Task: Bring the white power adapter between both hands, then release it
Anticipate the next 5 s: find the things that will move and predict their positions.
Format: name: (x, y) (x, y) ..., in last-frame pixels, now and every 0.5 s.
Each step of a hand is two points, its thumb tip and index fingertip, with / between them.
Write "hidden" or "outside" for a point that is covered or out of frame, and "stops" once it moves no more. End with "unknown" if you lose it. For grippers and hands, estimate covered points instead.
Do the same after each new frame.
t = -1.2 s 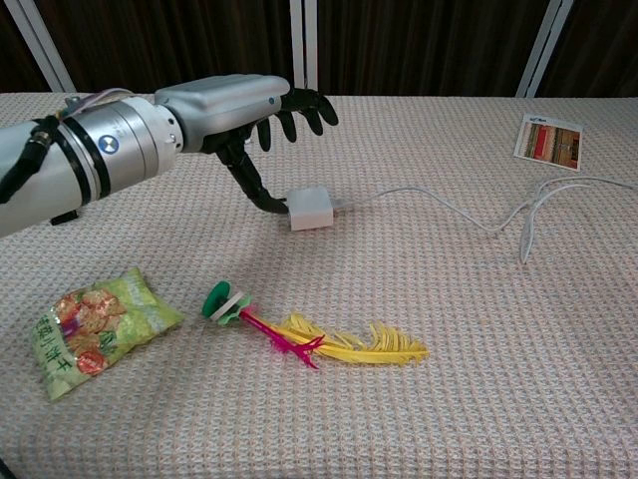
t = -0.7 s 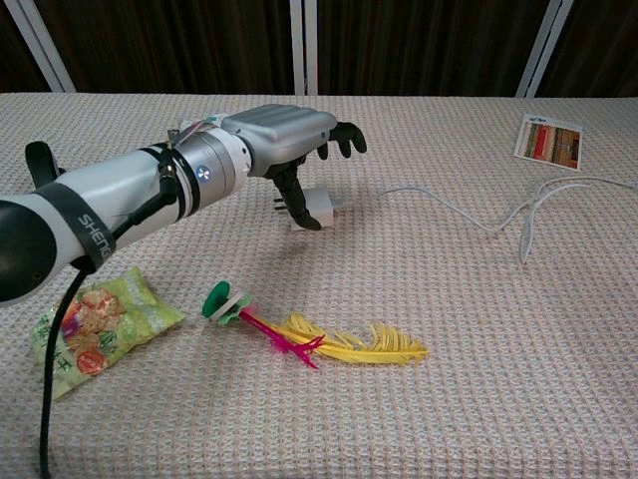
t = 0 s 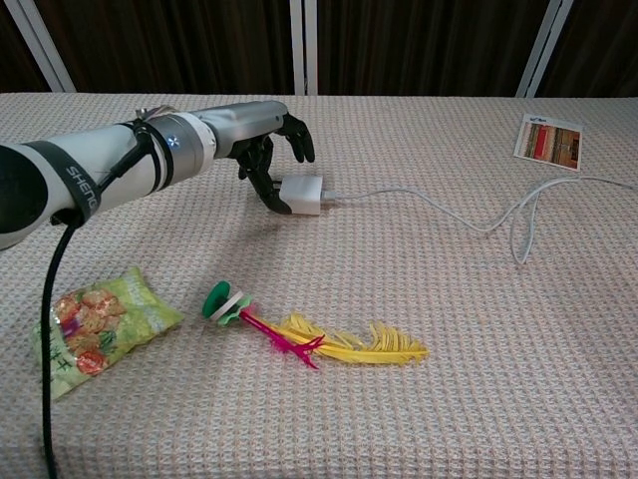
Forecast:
white power adapter: (300, 195) (300, 195) (299, 193) (312, 170) (332, 133) (353, 101) (362, 98) (362, 97) (352, 99) (296, 126) (250, 148)
white USB cable: (500, 212) (500, 212) (500, 211) (505, 203) (507, 194) (505, 188) (506, 189) (505, 191) (503, 197) (506, 203) (510, 218)
left robot hand: (289, 212)/(311, 160) (296, 212)/(307, 167) (303, 208)/(302, 174) (318, 184)/(311, 152) (339, 146)/(328, 113) (361, 116)/(348, 79) (371, 113)/(356, 75) (372, 112)/(357, 74) (361, 113)/(345, 76) (298, 144)/(295, 106) (178, 139)/(192, 85)
right robot hand: outside outside outside outside outside (421, 106)/(416, 77) (400, 102)/(399, 83) (397, 98)/(396, 85) (407, 99)/(407, 87) (430, 106)/(430, 95) (479, 90)/(503, 61)

